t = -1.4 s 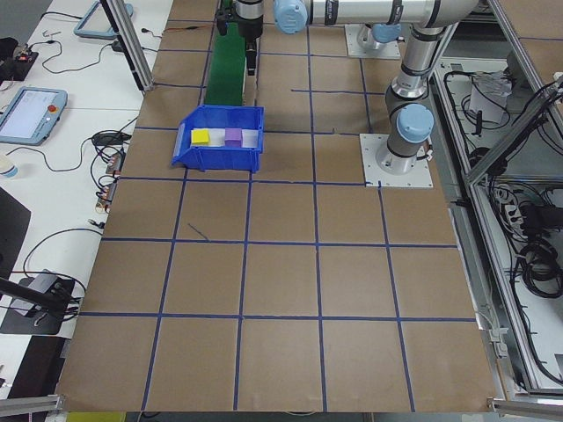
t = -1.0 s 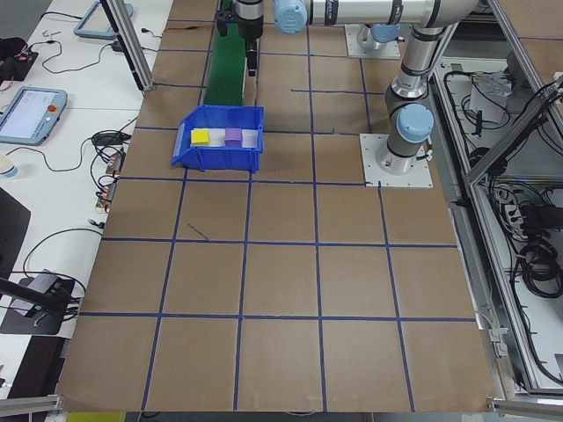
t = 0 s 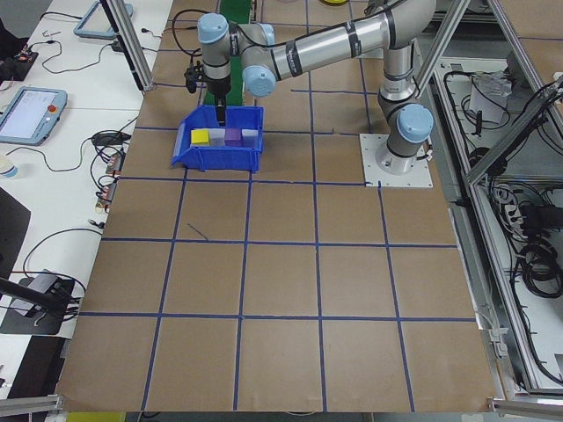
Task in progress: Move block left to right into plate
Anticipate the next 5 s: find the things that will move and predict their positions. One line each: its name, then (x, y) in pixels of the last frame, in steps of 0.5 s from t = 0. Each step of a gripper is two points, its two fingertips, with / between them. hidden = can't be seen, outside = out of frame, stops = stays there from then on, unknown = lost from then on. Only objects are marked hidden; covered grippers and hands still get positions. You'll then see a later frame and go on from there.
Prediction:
purple block: (233, 137) (233, 137) (233, 137) (229, 116) (224, 84) (221, 67) (221, 76) (221, 85) hidden hidden hidden
robot's left gripper: (222, 125)/(222, 107) (232, 139)/(229, 121) (237, 146)/(233, 130) (230, 141)/(228, 130) (218, 98)/(218, 87) (222, 72)/(221, 61) (221, 86)/(220, 75) (221, 90)/(219, 73) (208, 88)/(207, 70) (197, 115)/(197, 97) (194, 139)/(193, 121)

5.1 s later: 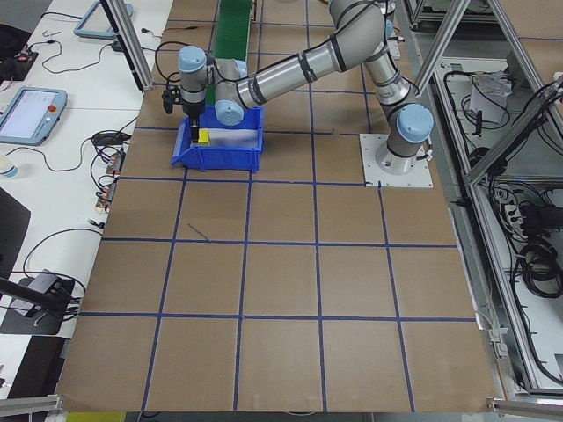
purple block: hidden hidden (224, 62) hidden hidden hidden hidden (228, 38) (228, 33) (229, 29) (230, 24)
yellow block: (200, 137) (196, 124) (193, 111) (202, 101) (217, 94) (226, 88) (225, 86) (223, 84) (224, 78) (225, 72) (225, 67)
robot's left gripper: (194, 141)/(194, 123) (202, 150)/(201, 136) (195, 132)/(195, 117) (200, 86)/(201, 71) (224, 93)/(223, 79) (224, 97)/(224, 82) (213, 86)/(213, 69) (242, 69)/(240, 52) (271, 70)/(266, 54) stops
robot's right gripper: outside outside outside outside outside outside (228, 1)/outside stops

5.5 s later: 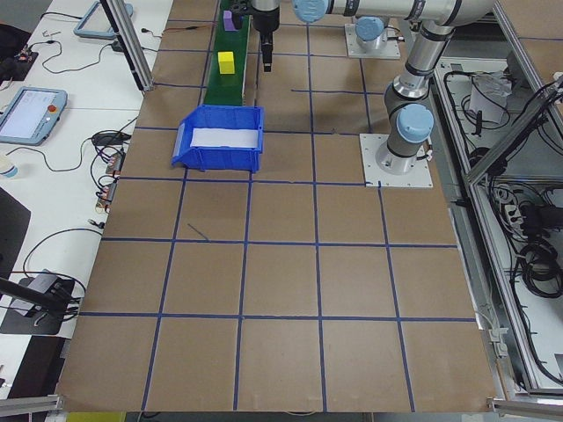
purple block: (230, 20) (231, 16) (232, 12) (232, 8) hidden hidden hidden hidden hidden hidden hidden
yellow block: (226, 62) (227, 57) (227, 52) (228, 47) (229, 42) (230, 38) (230, 33) (231, 29) (231, 25) (232, 20) (233, 16)
robot's right gripper: (230, 6)/(232, 4) (230, 7)/(231, 4) (229, 7)/(231, 5) (230, 12)/(232, 7) (231, 4)/outside outside outside outside outside outside outside

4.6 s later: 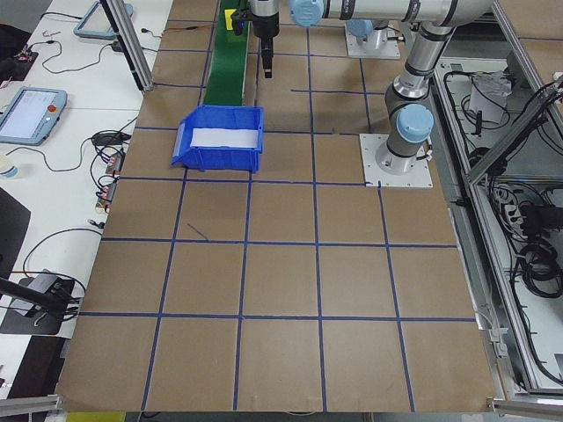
yellow block: (232, 19) (233, 15) (233, 11) (234, 8) (235, 4) (236, 1) hidden hidden hidden hidden hidden
robot's right gripper: outside outside outside outside (229, 5)/outside (236, 5)/outside outside outside outside outside outside

